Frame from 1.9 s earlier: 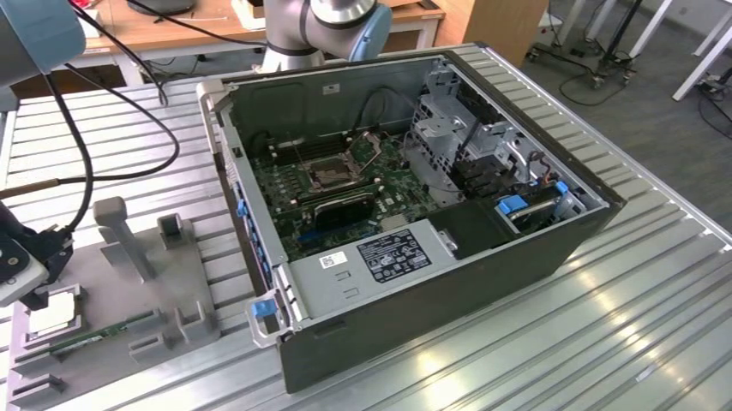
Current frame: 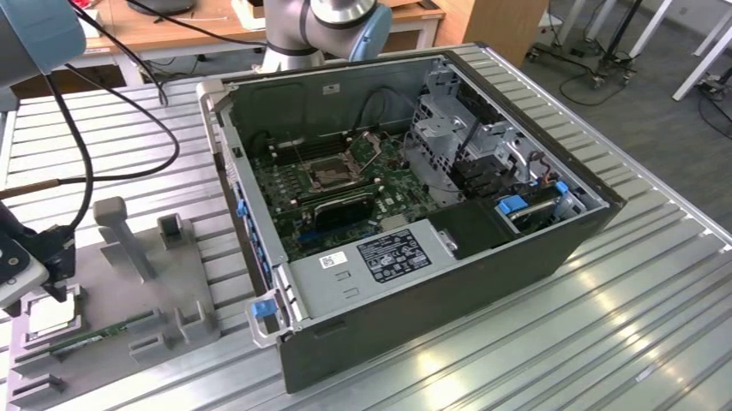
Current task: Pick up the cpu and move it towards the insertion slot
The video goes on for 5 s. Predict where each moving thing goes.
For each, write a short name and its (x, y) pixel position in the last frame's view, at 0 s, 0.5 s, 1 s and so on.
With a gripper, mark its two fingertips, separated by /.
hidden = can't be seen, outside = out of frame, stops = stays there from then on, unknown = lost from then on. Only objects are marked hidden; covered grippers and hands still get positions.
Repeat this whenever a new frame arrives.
gripper: (122, 346)/(92, 357) (129, 343)/(83, 360) (131, 341)/(79, 361) (132, 342)/(80, 361) (132, 342)/(80, 361) (132, 342)/(80, 361) (132, 343)/(81, 362) (133, 344)/(82, 363) stops

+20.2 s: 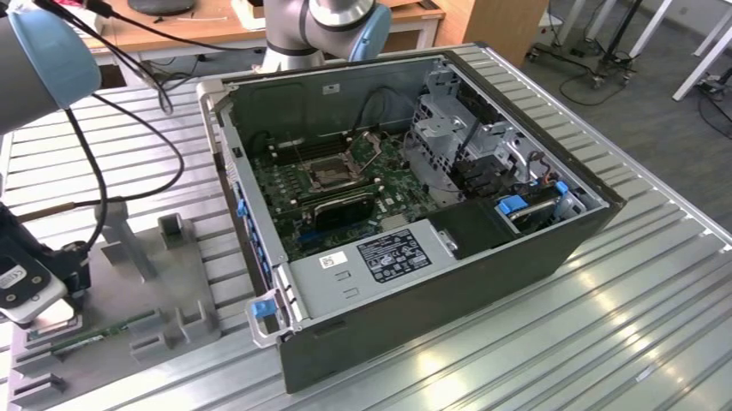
square silver CPU: (51, 311) (49, 308) (46, 305) (43, 303) (40, 300) (37, 297) (35, 296) (35, 296) (35, 295) (32, 292) (30, 290)
gripper: (134, 352)/(94, 368) (132, 351)/(92, 366) (131, 348)/(90, 364) (129, 346)/(88, 362) (127, 344)/(86, 360) (125, 342)/(83, 358) (125, 341)/(83, 357) (125, 341)/(83, 357) (124, 340)/(82, 356) stops

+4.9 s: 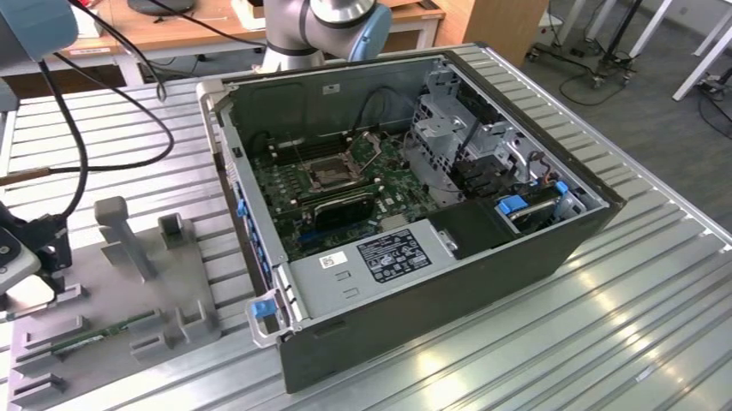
square silver CPU: (30, 290) (29, 289) (28, 289) (26, 288) (25, 286) (22, 284) (19, 281) (18, 281) (18, 281) (17, 280) (14, 276)
gripper: (122, 337)/(79, 353) (120, 335)/(77, 352) (120, 335)/(77, 351) (120, 335)/(76, 351) (119, 333)/(75, 350) (117, 331)/(73, 348) (116, 329)/(71, 346) stops

